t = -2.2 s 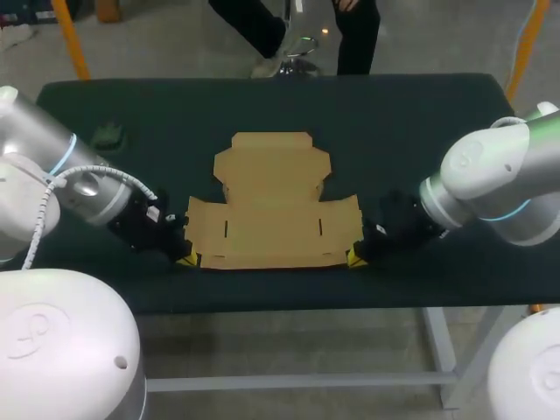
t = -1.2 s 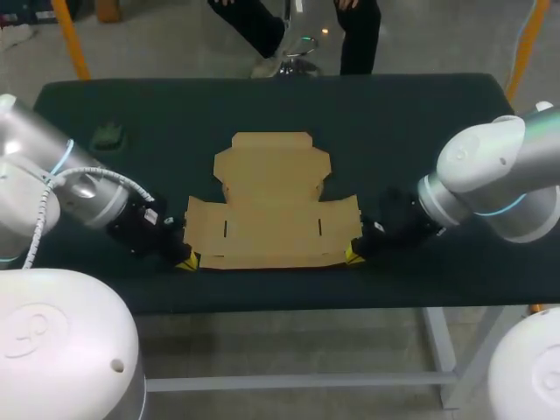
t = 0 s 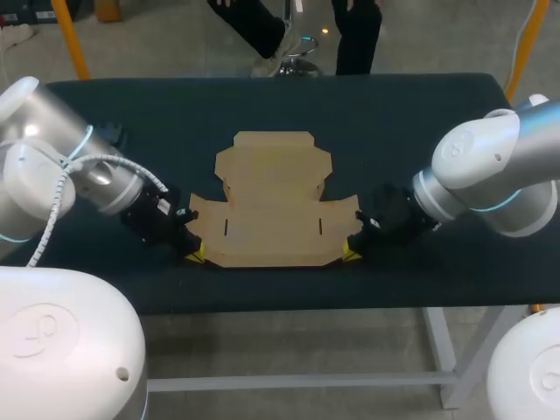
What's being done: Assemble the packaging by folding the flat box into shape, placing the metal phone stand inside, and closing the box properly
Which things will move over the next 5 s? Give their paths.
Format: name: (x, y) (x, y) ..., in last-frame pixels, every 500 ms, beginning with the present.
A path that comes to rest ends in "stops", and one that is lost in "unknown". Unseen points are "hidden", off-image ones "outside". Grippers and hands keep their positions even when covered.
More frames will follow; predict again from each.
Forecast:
robot's left gripper: (198, 255) (200, 253) (202, 251) (206, 249) (205, 250) (206, 253) (213, 251) (219, 251) (225, 251) (229, 251) (232, 252)
robot's right gripper: (349, 255) (346, 254) (341, 249) (339, 249) (339, 249) (339, 250) (338, 249) (335, 250) (333, 251) (332, 251) (327, 252)

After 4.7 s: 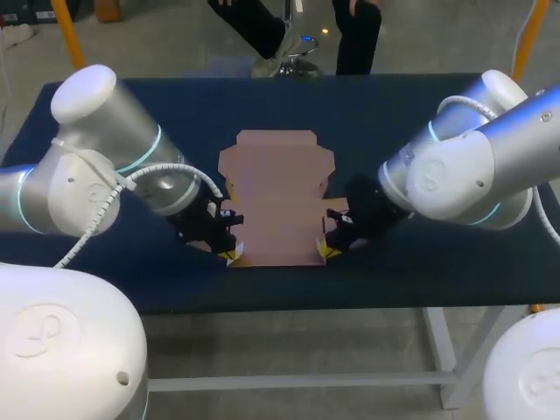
robot's left gripper: (229, 252) (233, 253) (235, 256) (238, 260) (238, 258) (234, 248) (224, 231) (207, 207) (193, 181) (197, 179) (197, 157)
robot's right gripper: (330, 252) (326, 253) (324, 256) (322, 259) (321, 260) (329, 252) (344, 236) (362, 212) (377, 189) (378, 188) (384, 173)

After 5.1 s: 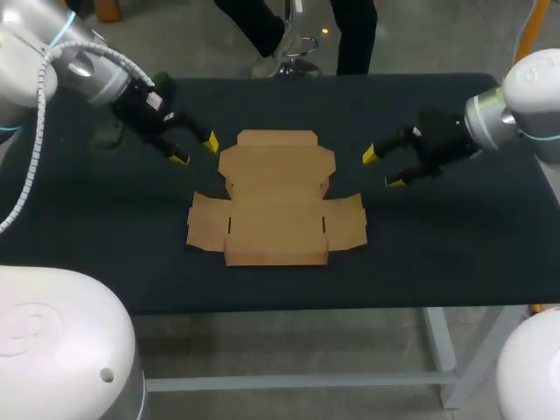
brown cardboard box: (277, 203) (277, 203) (277, 203) (277, 203) (277, 203) (276, 203) (273, 202) (274, 198) (275, 194) (276, 190) (279, 184)
robot's left gripper: (196, 152) (193, 138) (192, 133) (189, 133) (185, 135) (182, 137) (181, 139) (184, 140) (190, 137) (189, 143) (190, 134)
robot's right gripper: (382, 171) (363, 161) (352, 157) (343, 154) (334, 156) (328, 159) (324, 159) (323, 153) (329, 144) (332, 145) (340, 139)

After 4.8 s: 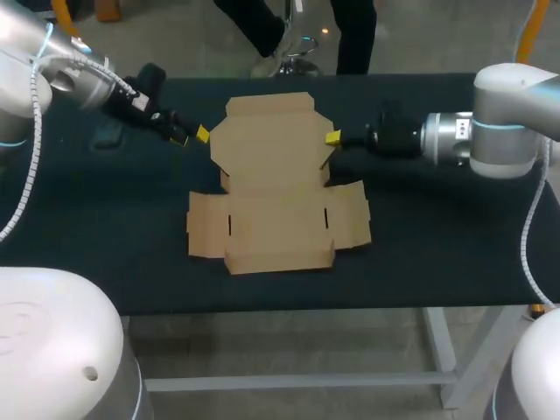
brown cardboard box: (277, 187) (283, 179) (283, 171) (281, 168) (278, 164) (275, 160) (273, 156) (273, 154) (273, 149) (272, 144) (270, 137)
robot's left gripper: (191, 137) (195, 129) (207, 126) (211, 123) (229, 116) (238, 113) (242, 111) (243, 112) (243, 111) (241, 105) (237, 95)
robot's right gripper: (333, 141) (345, 135) (349, 130) (347, 128) (343, 123) (341, 120) (339, 115) (338, 114) (337, 113) (345, 111) (371, 116)

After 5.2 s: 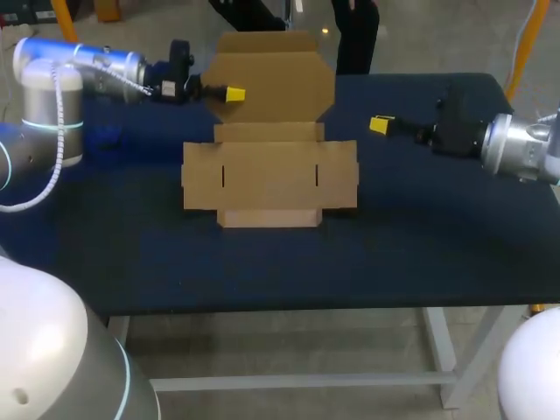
brown cardboard box: (270, 133) (274, 129) (276, 125) (278, 120) (280, 116) (281, 115) (282, 118) (283, 122) (283, 122) (283, 126) (283, 129)
robot's left gripper: (238, 93) (242, 86) (244, 85) (241, 81) (245, 77) (246, 74) (247, 80) (247, 84) (247, 85) (248, 90) (248, 95)
robot's right gripper: (380, 124) (392, 143) (398, 147) (388, 155) (390, 183) (385, 198) (376, 209) (369, 212) (357, 216) (345, 218) (339, 218)

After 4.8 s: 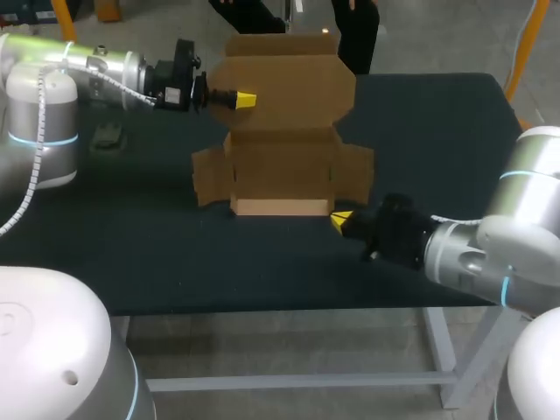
brown cardboard box: (283, 129) (283, 128) (283, 128) (283, 128) (283, 128) (283, 128) (283, 129) (284, 133) (285, 139) (286, 143) (285, 146)
robot's left gripper: (248, 98) (248, 95) (248, 95) (248, 95) (248, 95) (248, 95) (248, 95) (248, 101) (252, 111) (252, 120) (252, 123)
robot's right gripper: (340, 219) (336, 214) (312, 216) (296, 212) (284, 206) stops

